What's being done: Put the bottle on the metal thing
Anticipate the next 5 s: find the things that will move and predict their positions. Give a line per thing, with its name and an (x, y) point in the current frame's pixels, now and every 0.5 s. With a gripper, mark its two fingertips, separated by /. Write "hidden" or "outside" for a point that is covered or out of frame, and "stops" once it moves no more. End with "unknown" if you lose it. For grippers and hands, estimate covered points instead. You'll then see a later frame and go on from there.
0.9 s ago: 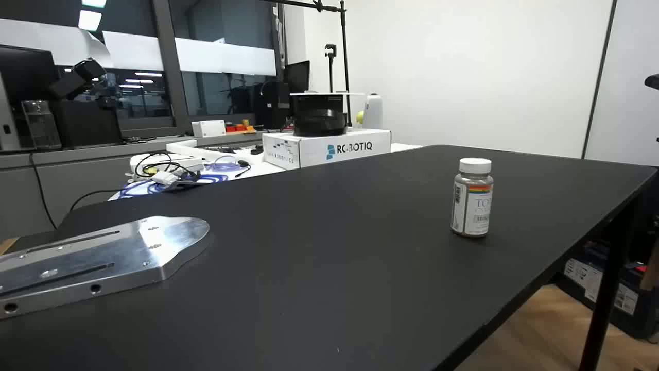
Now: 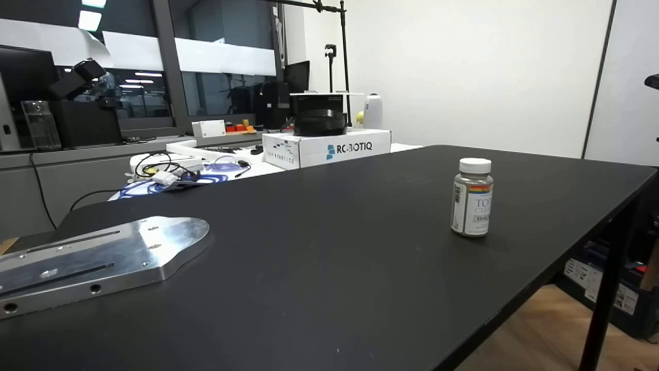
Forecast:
white-capped supplement bottle: (473, 198) (473, 198) (473, 198) (473, 198) (473, 198) (471, 197) (460, 188) (454, 171) (444, 156) (400, 138) (326, 133)
gripper: outside (486, 55)/(450, 43) (486, 118)/(452, 121) (488, 150)/(455, 159) (492, 170)/(458, 182) (485, 184)/(456, 197) (465, 177)/(444, 182) (457, 148)/(434, 150) (457, 152)/(435, 155) (410, 128)/(390, 130) (331, 128)/(309, 130)

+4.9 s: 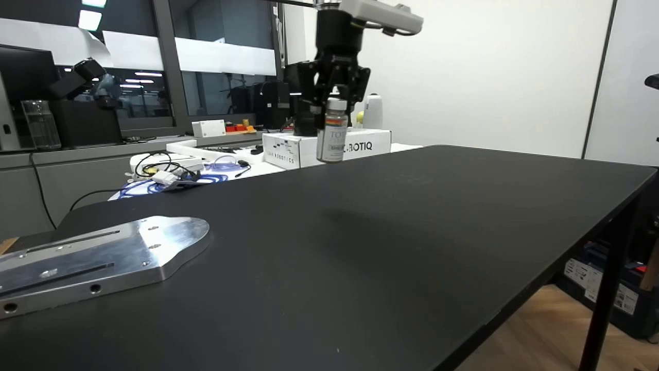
white-capped supplement bottle: (333, 131) (282, 148) (231, 166) (192, 182) (179, 191) (178, 190) (186, 189) (195, 188) stops
gripper: (341, 126)/(320, 128) (262, 136)/(233, 139) (224, 155)/(194, 160) (203, 172)/(175, 180) (191, 181)/(162, 189) (190, 181)/(160, 189) (202, 180)/(174, 189) (205, 178)/(179, 187) (205, 178)/(178, 188) (205, 180)/(178, 190) (207, 177)/(169, 190)

